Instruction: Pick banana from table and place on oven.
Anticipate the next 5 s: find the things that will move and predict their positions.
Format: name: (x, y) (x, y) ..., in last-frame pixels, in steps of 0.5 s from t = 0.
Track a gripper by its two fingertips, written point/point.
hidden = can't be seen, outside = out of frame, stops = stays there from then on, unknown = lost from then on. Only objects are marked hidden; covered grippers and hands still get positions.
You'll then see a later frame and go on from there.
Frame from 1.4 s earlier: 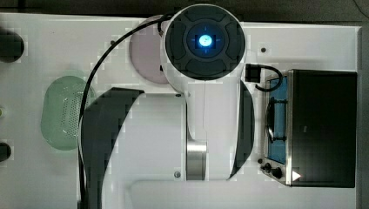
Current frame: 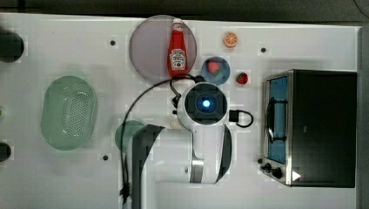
peeled toy banana: (181, 125) (181, 125) hidden hidden hidden hidden (248, 100) hidden hidden hidden hidden
gripper: (201, 131)/(182, 109) (196, 142)/(180, 123) (188, 134)/(172, 117) (182, 132)/(173, 122) (180, 127)/(174, 121) (188, 125)/(180, 117) (208, 112)/(198, 100) (300, 118)/(293, 107) (336, 147)/(327, 137) (354, 136)/(330, 114) (328, 143)/(301, 121)

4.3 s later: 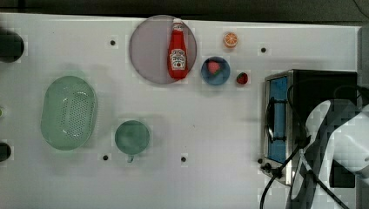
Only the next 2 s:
gripper: (344, 144)/(326, 128) (341, 139)/(315, 117) (303, 126)/(275, 99) (209, 141)/(179, 103) (196, 147)/(171, 110)

